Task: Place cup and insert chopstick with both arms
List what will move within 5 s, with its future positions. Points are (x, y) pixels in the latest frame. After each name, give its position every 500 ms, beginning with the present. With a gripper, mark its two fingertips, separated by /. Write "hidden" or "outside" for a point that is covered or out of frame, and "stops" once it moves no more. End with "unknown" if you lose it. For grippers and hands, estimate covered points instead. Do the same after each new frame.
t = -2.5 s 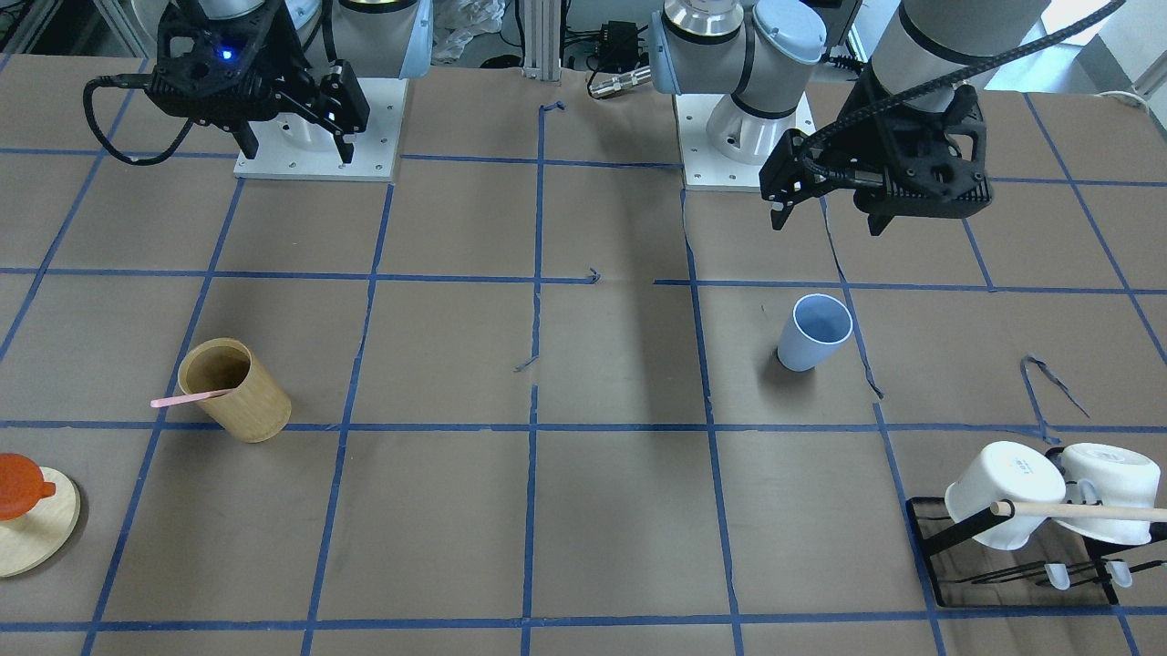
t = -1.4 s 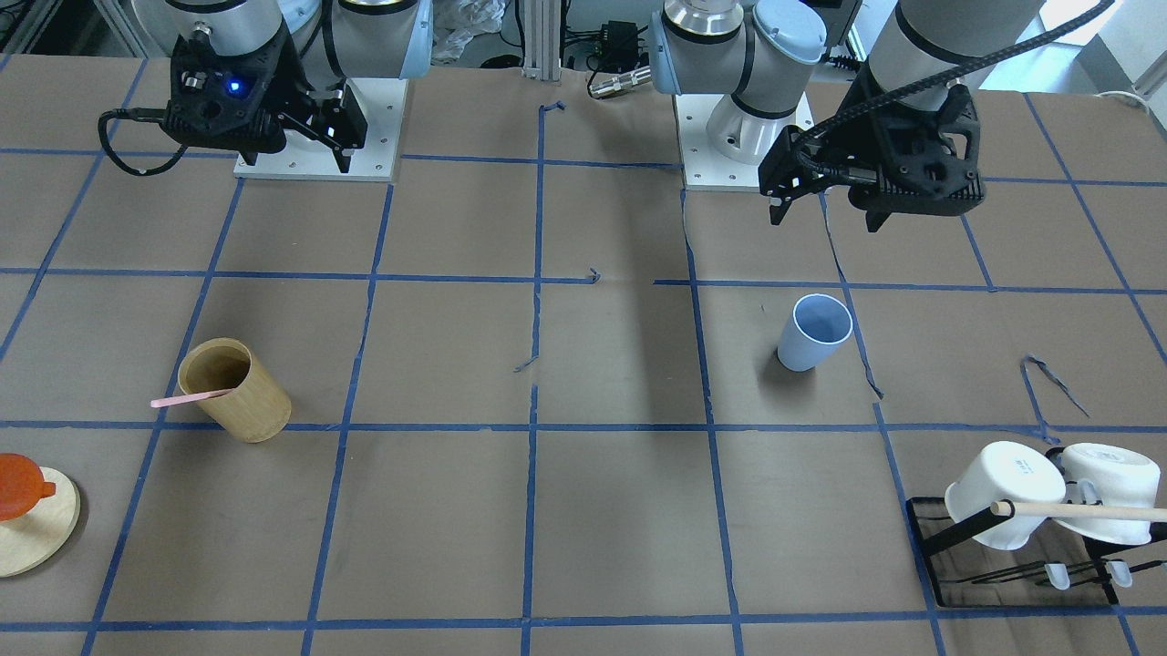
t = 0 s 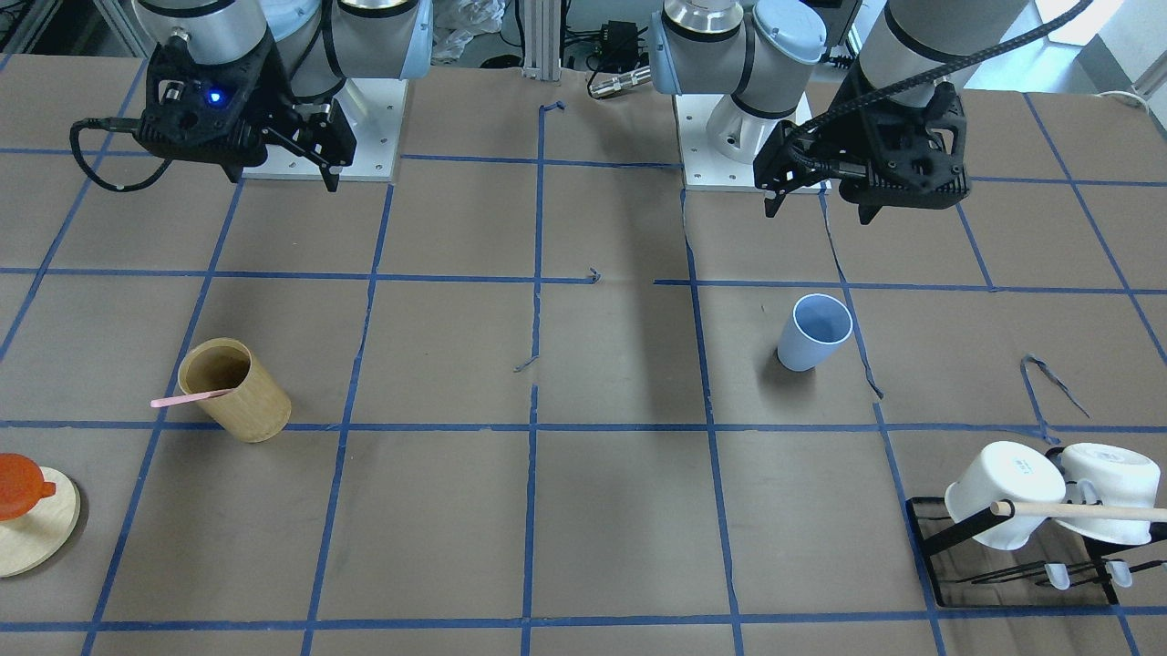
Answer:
pink chopstick: (201, 395) (201, 395) (201, 395) (201, 395) (201, 395) (201, 395) (201, 395) (192, 370) (174, 317) (165, 275) (175, 275)
robot's left gripper: (857, 216)/(773, 210) (856, 216)/(772, 210) (856, 215)/(772, 209) (856, 215)/(772, 209) (864, 220)/(781, 213) (889, 229)/(808, 219) (896, 255)/(820, 246) (858, 292)/(790, 284) (828, 302)/(770, 294) (817, 313)/(768, 307) (803, 321)/(799, 321)
robot's right gripper: (329, 203)/(241, 194) (281, 293)/(191, 282) (205, 375)/(115, 363) (203, 420)/(128, 411) (185, 421)/(153, 417) (187, 416)/(156, 412) (182, 412)/(174, 412) (182, 406)/(174, 405) (134, 348)/(125, 347) (131, 289)/(121, 289) (155, 286)/(145, 285)

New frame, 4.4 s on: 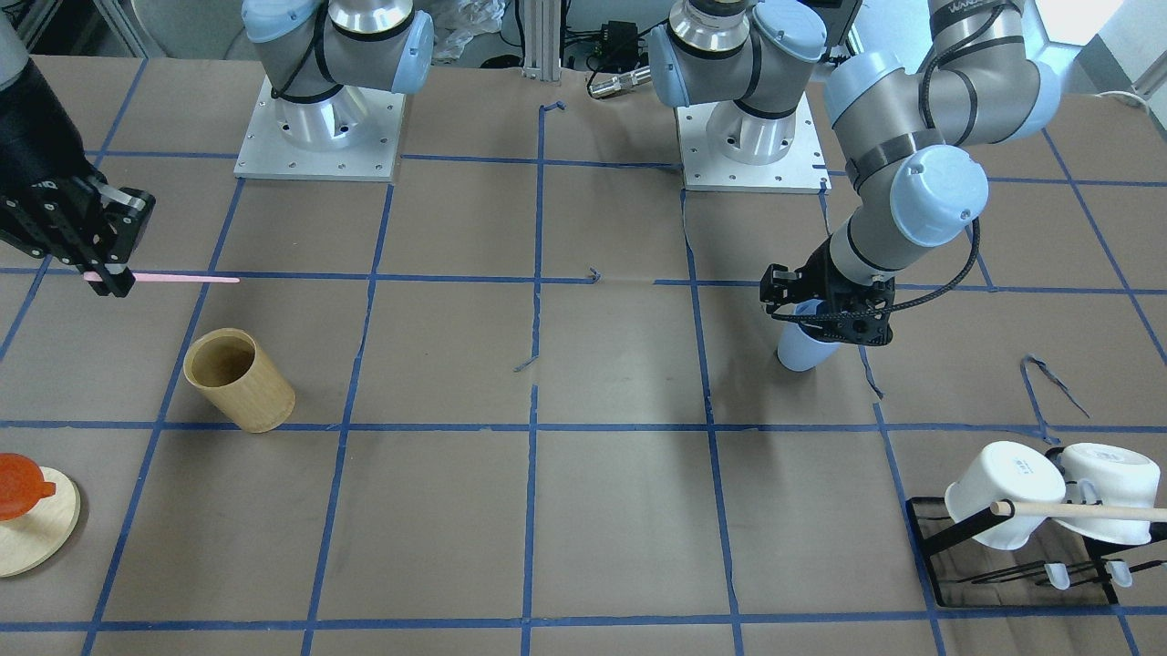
light blue cup: (813, 332) (796, 336) (772, 342) (748, 348) (692, 368) (616, 397) (539, 427) (522, 434) stops
pink chopstick: (160, 277) (173, 275) (183, 275) (193, 275) (197, 275) (196, 274) (195, 273) (235, 278) (301, 292) (395, 320) (446, 343)
robot's left gripper: (820, 310)/(767, 303) (801, 320)/(792, 319) (814, 330)/(811, 330) (742, 333)/(738, 333) (620, 373)/(616, 373) (524, 411)/(520, 413) (534, 396)/(487, 414) (558, 373)/(484, 390) (674, 259)/(593, 265) (810, 227)/(722, 224) (829, 244)/(740, 239)
robot's right gripper: (121, 294)/(111, 293) (148, 285)/(138, 285) (163, 287)/(153, 287) (166, 289)/(156, 289) (165, 289)/(155, 289) (165, 289)/(155, 289) (165, 289)/(155, 289) (176, 287)/(167, 287) (281, 305)/(271, 305) (393, 327)/(384, 327) (459, 343)/(450, 343)

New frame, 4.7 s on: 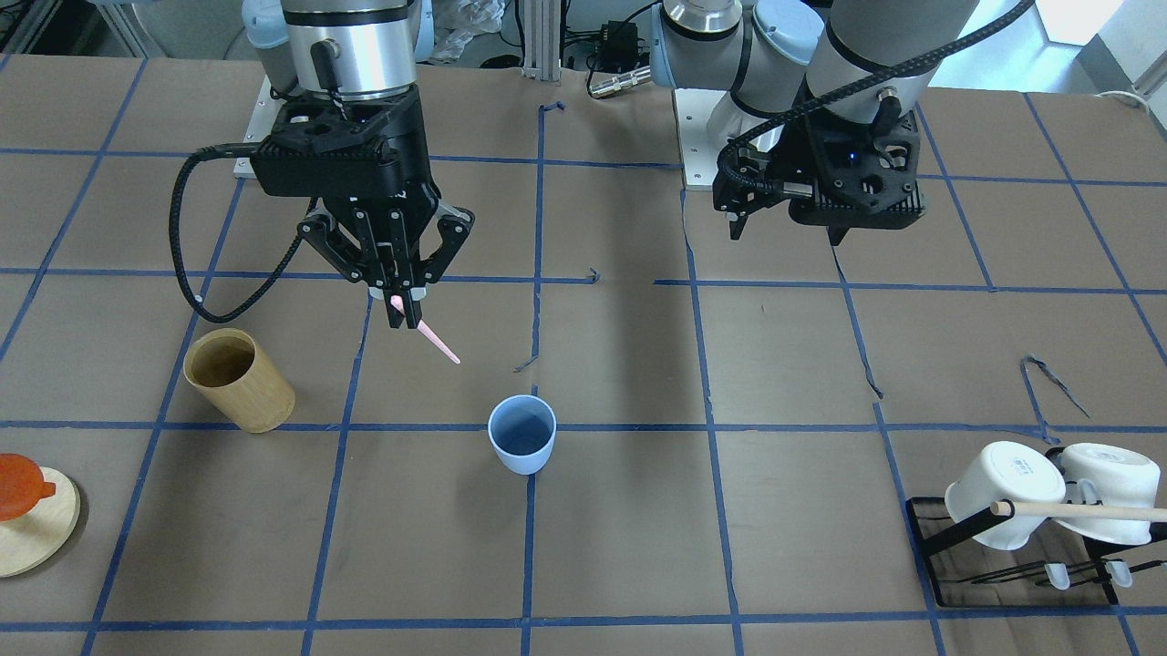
pink chopstick: (427, 330) (455, 349) (484, 368) (500, 384) (501, 395) (502, 411) (504, 428) (505, 446) stops
robot's right gripper: (412, 326)/(402, 326) (476, 350)/(468, 350) (489, 365)/(480, 365) (490, 378)/(482, 377) (492, 391)/(484, 391) (513, 390)/(459, 386) (489, 349)/(393, 341) (398, 288)/(307, 275) (330, 255)/(240, 242) (323, 235)/(233, 225) (327, 234)/(239, 224)

